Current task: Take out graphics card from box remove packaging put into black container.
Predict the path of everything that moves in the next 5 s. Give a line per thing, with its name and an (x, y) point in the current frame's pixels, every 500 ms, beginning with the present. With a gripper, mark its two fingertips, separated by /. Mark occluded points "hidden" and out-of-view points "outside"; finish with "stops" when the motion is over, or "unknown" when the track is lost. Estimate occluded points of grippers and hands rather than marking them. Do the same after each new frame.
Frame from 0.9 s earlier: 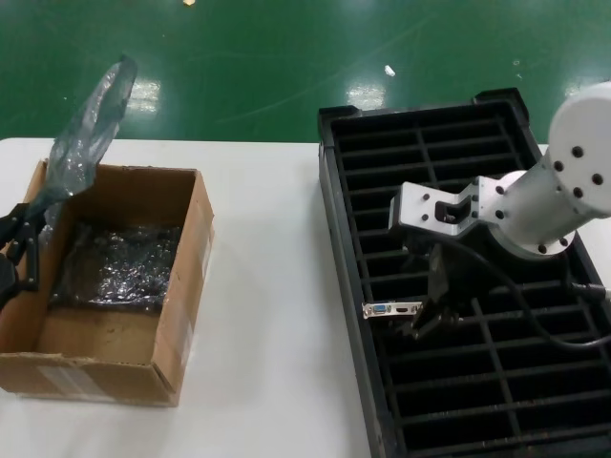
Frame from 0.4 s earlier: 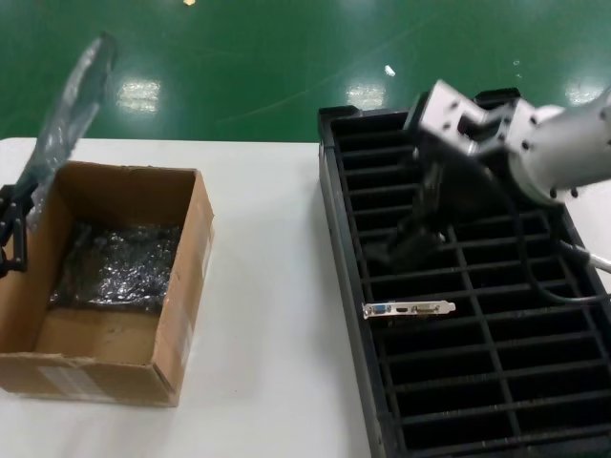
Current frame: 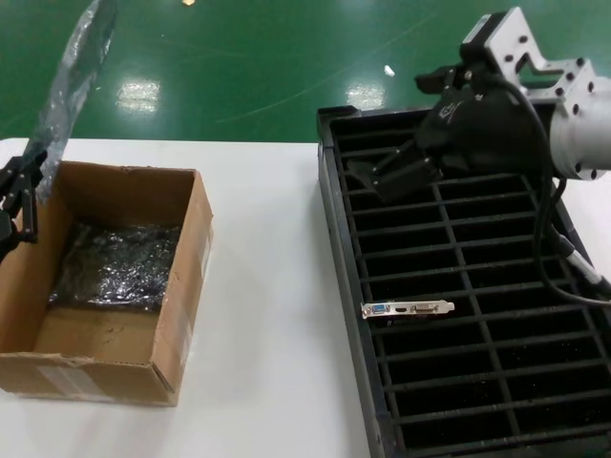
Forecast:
translucent anti-static bag: (72, 94) (92, 107) (253, 148) (278, 223) (270, 225) (263, 217) (270, 221) (282, 249) (272, 273) (268, 277) (267, 278)
open cardboard box: (103, 281) (103, 281) (103, 281) (99, 281) (101, 281) (103, 281) (103, 281) (103, 281) (80, 271) (60, 263) (42, 254)
graphics card in dark shiny wrapping: (118, 267) (118, 267) (118, 267) (112, 267) (114, 266) (117, 266) (117, 266) (117, 266) (83, 261) (61, 255) (44, 249)
robot's left gripper: (13, 137)/(19, 139) (61, 149)/(66, 150) (234, 191)/(237, 191) (268, 270)/(271, 268) (257, 263)/(260, 262) (246, 256)/(249, 255) (253, 259)/(256, 257) (249, 255)/(258, 251) (217, 249)/(244, 243) (119, 168)/(183, 175) (120, 141)/(196, 156)
robot's right gripper: (349, 160)/(410, 82) (349, 172)/(411, 87) stops

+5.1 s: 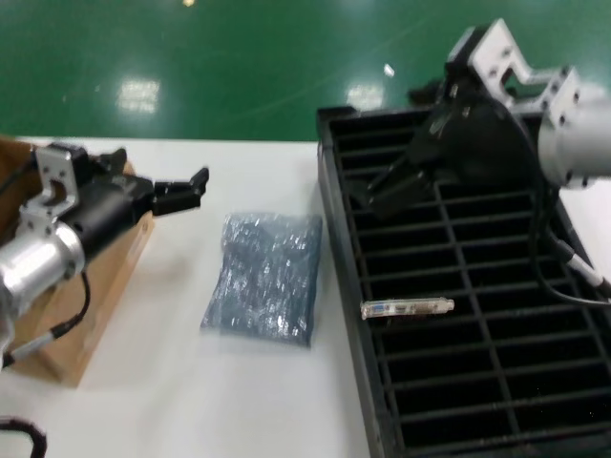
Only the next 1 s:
robot's left gripper: (119, 143)/(197, 158) (122, 168)/(203, 185) (121, 196)/(205, 212)
robot's right gripper: (345, 174)/(407, 89) (320, 184)/(387, 104) (328, 186)/(406, 116)

